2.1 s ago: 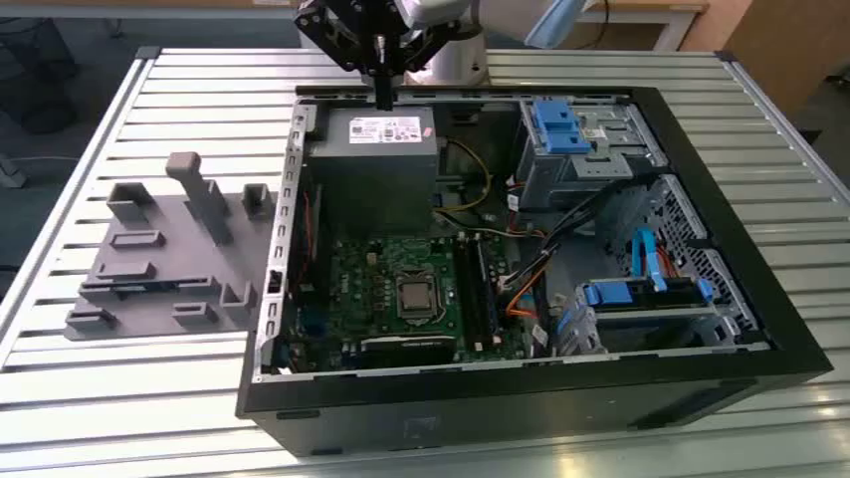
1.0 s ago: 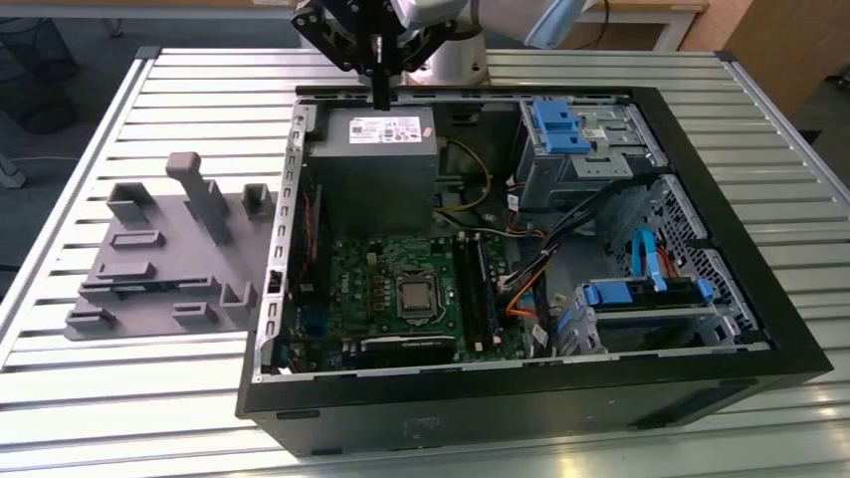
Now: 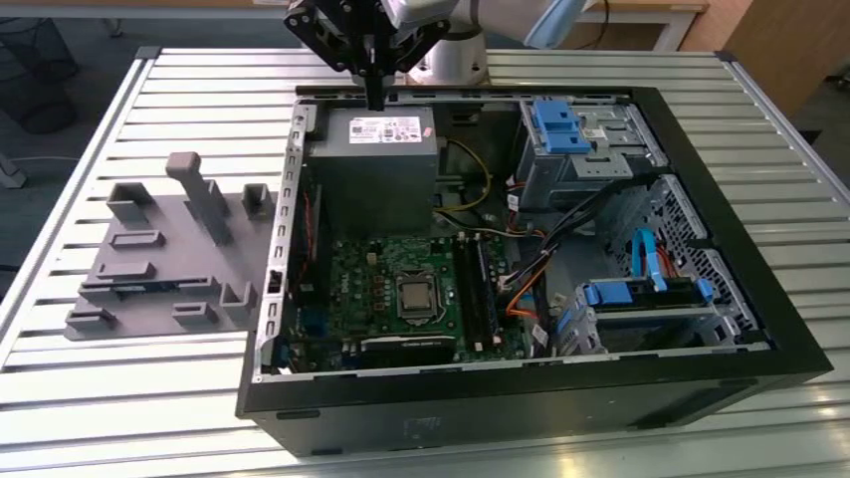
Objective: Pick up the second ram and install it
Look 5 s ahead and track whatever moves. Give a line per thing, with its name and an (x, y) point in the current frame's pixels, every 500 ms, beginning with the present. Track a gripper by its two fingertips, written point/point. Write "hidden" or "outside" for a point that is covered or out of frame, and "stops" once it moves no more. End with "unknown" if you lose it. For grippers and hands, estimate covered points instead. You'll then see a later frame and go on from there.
gripper: (377, 110)/(377, 110) (373, 110)/(372, 110) (369, 110)/(368, 110) (366, 110)/(365, 110) (364, 110)/(363, 110) (363, 111)/(362, 110) (361, 111)/(361, 111) (359, 111)/(359, 111) (348, 111)/(348, 111) (341, 112)/(340, 112) (337, 112)/(337, 112)

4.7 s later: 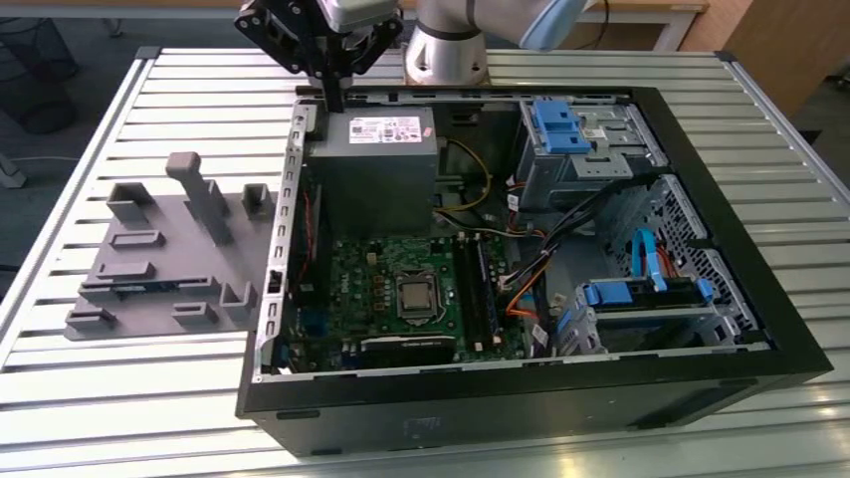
gripper: (339, 112)/(338, 112) (337, 112)/(337, 112) (337, 112)/(336, 112) (330, 112)/(329, 112) (324, 112)/(323, 112) (323, 112)/(322, 112) (323, 112)/(322, 112) (319, 112)/(319, 112) (312, 113)/(311, 113) (305, 113)/(305, 113) (301, 113)/(301, 113)

